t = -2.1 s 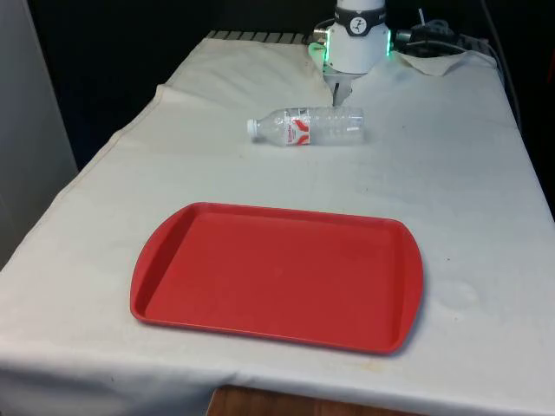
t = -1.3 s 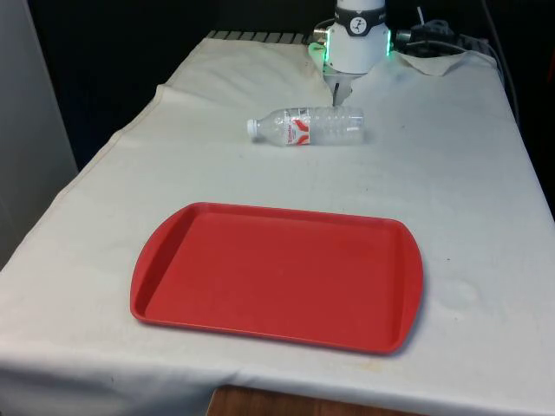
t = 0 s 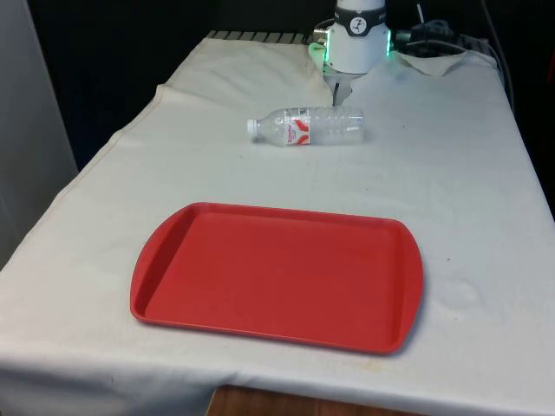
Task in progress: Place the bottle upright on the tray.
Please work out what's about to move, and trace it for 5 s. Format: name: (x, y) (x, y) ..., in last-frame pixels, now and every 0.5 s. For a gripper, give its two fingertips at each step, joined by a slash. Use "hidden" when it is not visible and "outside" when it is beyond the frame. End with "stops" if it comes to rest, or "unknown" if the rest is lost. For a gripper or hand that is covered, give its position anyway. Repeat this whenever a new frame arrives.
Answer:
robot gripper: outside outside outside outside outside (285, 3)/(341, 3) (285, 12)/(341, 12) (285, 23)/(340, 23) (286, 43)/(339, 42) (284, 64)/(336, 64) (282, 83)/(331, 84)

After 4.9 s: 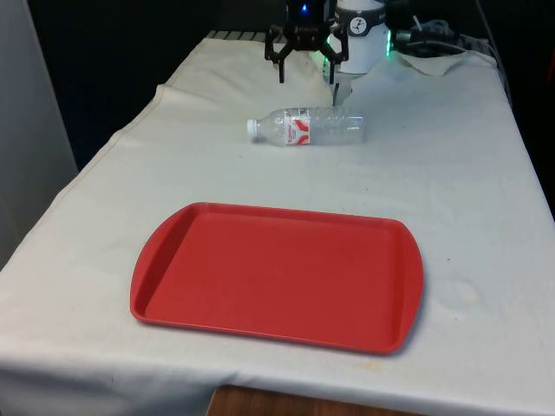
robot gripper: (282, 82)/(331, 83) (281, 85)/(331, 87) (281, 85)/(330, 89) (281, 84)/(328, 89) (282, 83)/(327, 90) (283, 83)/(326, 90) (283, 82)/(325, 90) (283, 81)/(324, 91) (284, 81)/(321, 92) (284, 81)/(318, 93) (284, 81)/(315, 94)

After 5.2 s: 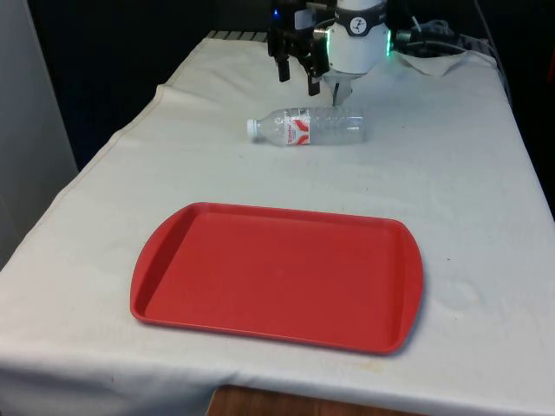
robot gripper: (284, 81)/(314, 94) (285, 81)/(311, 96) (286, 81)/(308, 98) (287, 82)/(304, 100) (285, 84)/(300, 103) (284, 86)/(295, 106) (280, 86)/(290, 105) (279, 86)/(288, 105) (282, 88)/(290, 107) (287, 93)/(293, 112) (291, 99)/(297, 119)

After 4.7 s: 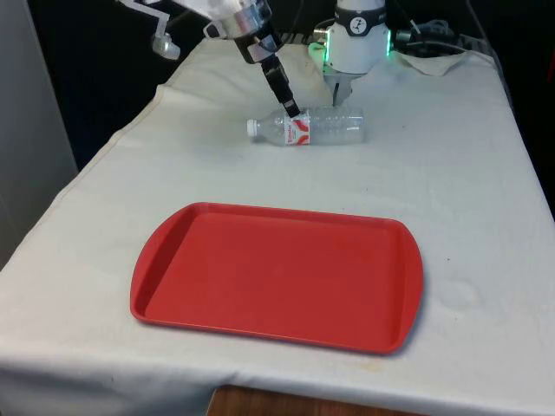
clear plastic bottle: (310, 127) (310, 127) (310, 127) (310, 127) (310, 127) (310, 127) (310, 127) (310, 125) (310, 121) (307, 120) (306, 114)
robot gripper: (288, 95)/(295, 114) (293, 101)/(298, 122) (298, 106)/(301, 127) (301, 110)/(303, 131) (301, 112)/(304, 133) (302, 114)/(305, 135) (304, 115)/(307, 136) (305, 117)/(308, 135) (306, 119)/(309, 132) (304, 120)/(307, 131) (302, 113)/(304, 124)

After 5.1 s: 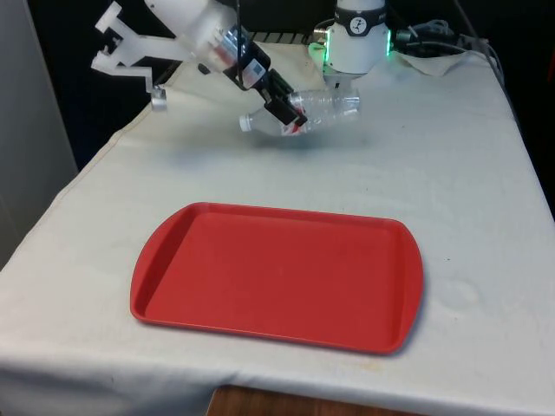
clear plastic bottle: (305, 112) (304, 101) (304, 91) (303, 71) (302, 54) (297, 46) (286, 47) (276, 49) (272, 54) (268, 58) (258, 71)
robot gripper: (302, 111)/(304, 122) (301, 102)/(303, 113) (300, 93)/(302, 103) (300, 73)/(301, 84) (299, 57)/(300, 67) (294, 49)/(294, 59) (285, 51)/(284, 60) (275, 52)/(274, 62) (271, 57)/(271, 67) (268, 61)/(266, 71) (257, 73)/(255, 83)

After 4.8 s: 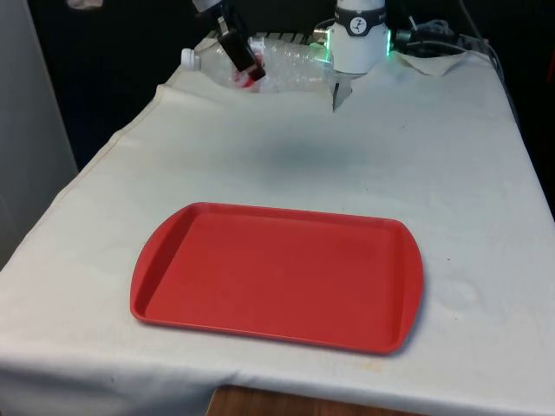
clear plastic bottle: (263, 65) (251, 79) (237, 95) (219, 109) (203, 117) (187, 125) (172, 130) (157, 132) (143, 134) (132, 133) (137, 133)
robot gripper: (262, 68)/(260, 77) (249, 81)/(246, 91) (233, 94)/(231, 106) (216, 107)/(212, 120) (200, 115)/(195, 127) (184, 122)/(179, 134) (169, 126)/(162, 138) (154, 128)/(146, 140) (140, 129)/(131, 142) (130, 128)/(120, 141) (133, 130)/(123, 143)

